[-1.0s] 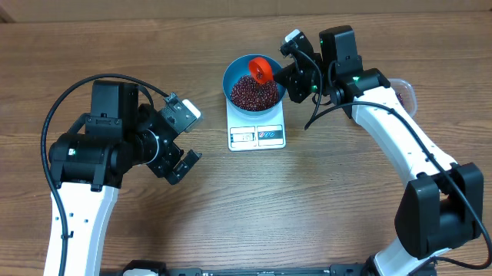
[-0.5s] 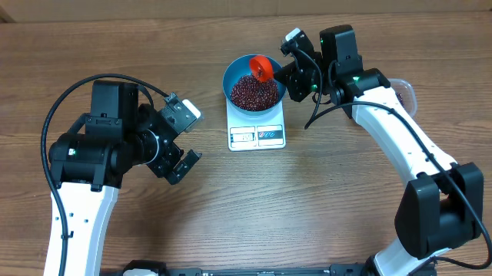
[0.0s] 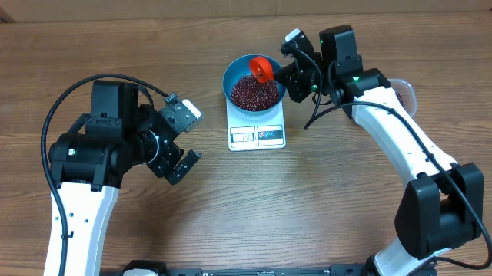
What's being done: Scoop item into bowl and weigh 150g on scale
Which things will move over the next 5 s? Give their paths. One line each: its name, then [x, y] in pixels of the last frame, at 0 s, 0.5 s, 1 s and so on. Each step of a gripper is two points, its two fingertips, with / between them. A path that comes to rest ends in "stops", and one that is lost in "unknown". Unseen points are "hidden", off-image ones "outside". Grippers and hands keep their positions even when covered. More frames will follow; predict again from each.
orange measuring scoop with blue handle tip: [271, 74] [293, 67] [315, 60] hidden hidden hidden hidden [371, 136] [354, 146] [344, 159] [343, 172]
robot's right gripper: [279, 75]/[279, 75] [276, 75]/[276, 75] [303, 65]/[303, 65] [394, 68]/[394, 68] [407, 93]/[407, 93] [407, 91]/[407, 91] [401, 94]/[401, 94] [381, 134]/[381, 134] [359, 149]/[359, 149] [348, 167]/[348, 169] [348, 166]/[368, 183]

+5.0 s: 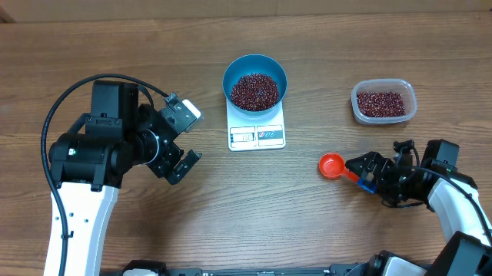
robot's right gripper: [348, 166]/[368, 183] [380, 139]/[408, 160] [384, 114]/[408, 132] [383, 119]/[409, 139] [382, 129]/[418, 139] [356, 140]/[396, 134] [350, 146]/[390, 137] [347, 155]/[385, 147] [346, 157]/[383, 151] stops

